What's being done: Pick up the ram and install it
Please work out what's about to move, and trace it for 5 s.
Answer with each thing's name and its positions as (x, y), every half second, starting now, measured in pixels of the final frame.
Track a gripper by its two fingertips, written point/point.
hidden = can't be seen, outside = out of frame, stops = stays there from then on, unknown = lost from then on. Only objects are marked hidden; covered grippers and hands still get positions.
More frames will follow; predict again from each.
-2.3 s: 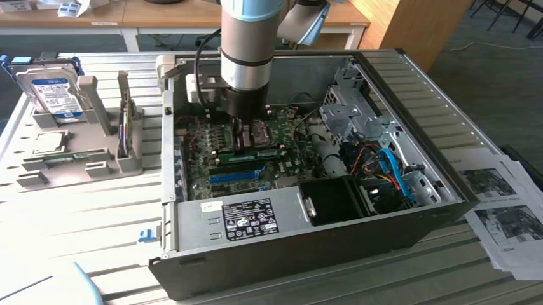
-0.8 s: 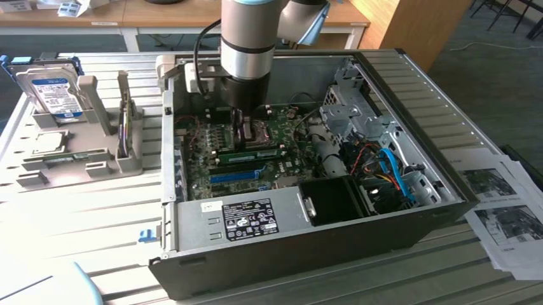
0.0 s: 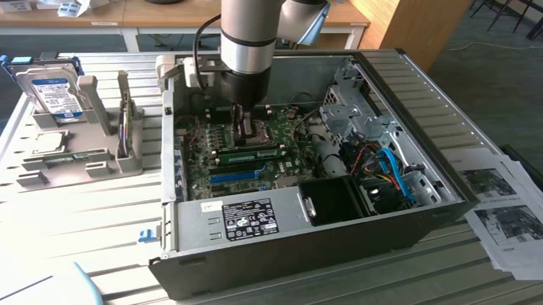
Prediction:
black robot gripper: (240, 145)/(240, 142) (240, 143)/(240, 140) (240, 140)/(240, 138) (240, 138)/(240, 135) (240, 135)/(240, 133) (241, 133)/(241, 130) (241, 130)/(241, 128) (241, 127)/(241, 125) (241, 124)/(241, 122) (242, 121)/(242, 119) (242, 119)/(242, 117)

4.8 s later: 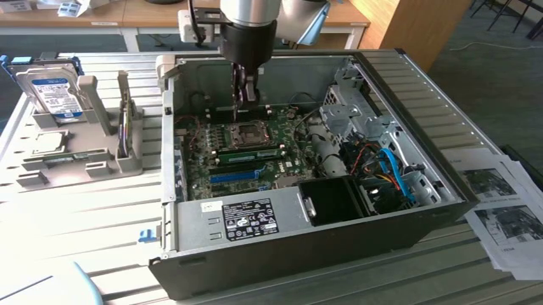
black robot gripper: (242, 120)/(242, 118) (242, 117)/(242, 115) (242, 115)/(242, 112) (242, 112)/(242, 110) (242, 109)/(242, 107) (243, 107)/(243, 105) (243, 106)/(243, 104) (246, 106)/(246, 103) (249, 105)/(249, 103) (253, 105)/(253, 102) (258, 104)/(258, 102)

